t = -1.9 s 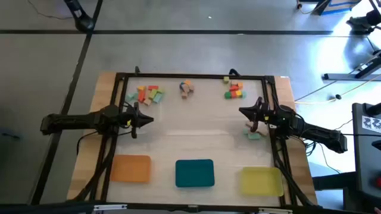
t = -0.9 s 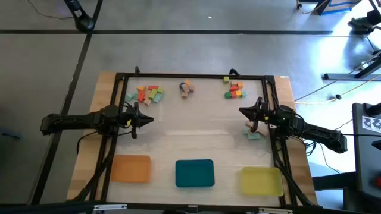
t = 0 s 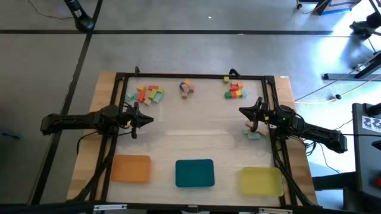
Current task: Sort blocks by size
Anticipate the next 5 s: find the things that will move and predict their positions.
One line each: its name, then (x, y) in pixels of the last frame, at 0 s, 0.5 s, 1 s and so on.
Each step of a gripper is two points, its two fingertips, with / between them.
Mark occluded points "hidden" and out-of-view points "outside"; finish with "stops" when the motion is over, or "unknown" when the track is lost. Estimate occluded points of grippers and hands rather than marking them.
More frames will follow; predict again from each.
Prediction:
robot's left gripper: (154, 120)/(154, 120) (154, 120)/(154, 120) (154, 120)/(154, 120) (154, 120)/(154, 120) (153, 117)/(153, 118) (152, 103)/(152, 103) (159, 89)/(159, 90) (153, 82)/(154, 83) (149, 87)/(155, 90) (149, 92)/(155, 95) (149, 92)/(155, 96)
robot's right gripper: (239, 110)/(239, 109) (239, 110)/(239, 109) (239, 110)/(239, 109) (239, 110)/(239, 109) (241, 106)/(241, 105) (248, 99)/(248, 98) stops

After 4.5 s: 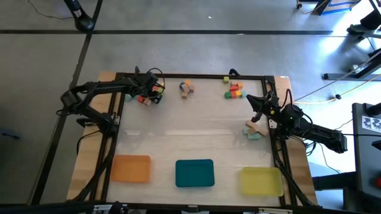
yellow-green cube: hidden hidden hidden hidden hidden hidden (180, 143) (182, 148) (187, 155) (189, 165) (190, 169)
robot's left gripper: (149, 92)/(155, 95) (149, 92)/(155, 96) (150, 95)/(155, 98) (150, 94)/(153, 96) (160, 97)/(163, 100) (176, 122)/(177, 127) (183, 143)/(182, 148) (183, 144)/(182, 149) (190, 154)/(188, 159) (192, 164)/(189, 170) (181, 142)/(180, 150)

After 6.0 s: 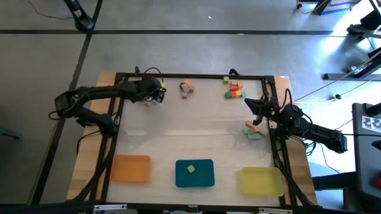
yellow-green cube: hidden hidden hidden hidden hidden (183, 138) (185, 161) (185, 174) (185, 181) stops
robot's left gripper: (148, 89)/(156, 91) (149, 91)/(156, 94) (151, 91)/(156, 93) (154, 92)/(158, 94) (172, 102)/(175, 105) (184, 136)/(184, 141) (187, 158)/(186, 162) (188, 158)/(185, 167) (176, 120)/(179, 128) (165, 93)/(172, 98) (160, 84)/(167, 88)

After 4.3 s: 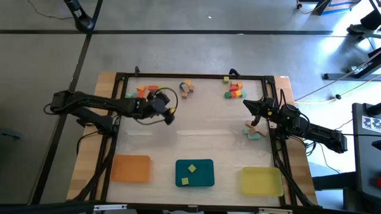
yellow-green cube: (162, 90) hidden hidden hidden hidden hidden hidden (185, 137) (184, 155) (182, 171) (183, 175)
robot's left gripper: (169, 100)/(174, 106) (161, 87)/(168, 91) (160, 84)/(166, 87) (159, 86)/(166, 90) (160, 88)/(165, 90) (168, 91)/(171, 93) (181, 107)/(184, 111) (187, 137)/(187, 142) (190, 163)/(188, 168) (191, 162)/(188, 170) (176, 127)/(178, 135)

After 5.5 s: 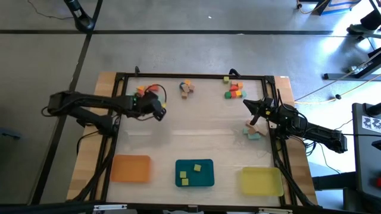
plain wooden cube: hidden hidden hidden hidden hidden hidden (182, 126) (192, 149) (194, 157) (192, 167) (190, 177)
robot's left gripper: (152, 101)/(159, 106) (141, 97)/(149, 100) (143, 99)/(150, 102) (144, 101)/(149, 103) (150, 99)/(154, 101) (174, 108)/(176, 112) (183, 125)/(184, 130) (194, 149)/(193, 154) (194, 155)/(193, 161) (194, 157)/(192, 164) (188, 152)/(186, 161)

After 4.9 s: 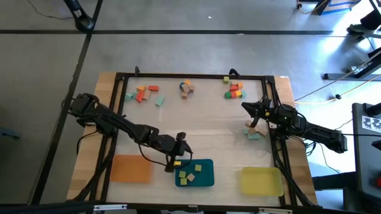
robot's left gripper: (192, 153)/(189, 163) (176, 143)/(175, 153) stops
robot's right gripper: (242, 104)/(242, 103) (242, 101)/(247, 96) (240, 95)/(246, 91) (241, 91)/(246, 89) (245, 90)/(250, 89) (244, 90)/(249, 88) (244, 94)/(249, 92) (243, 101)/(249, 99) (242, 105)/(247, 102) stops

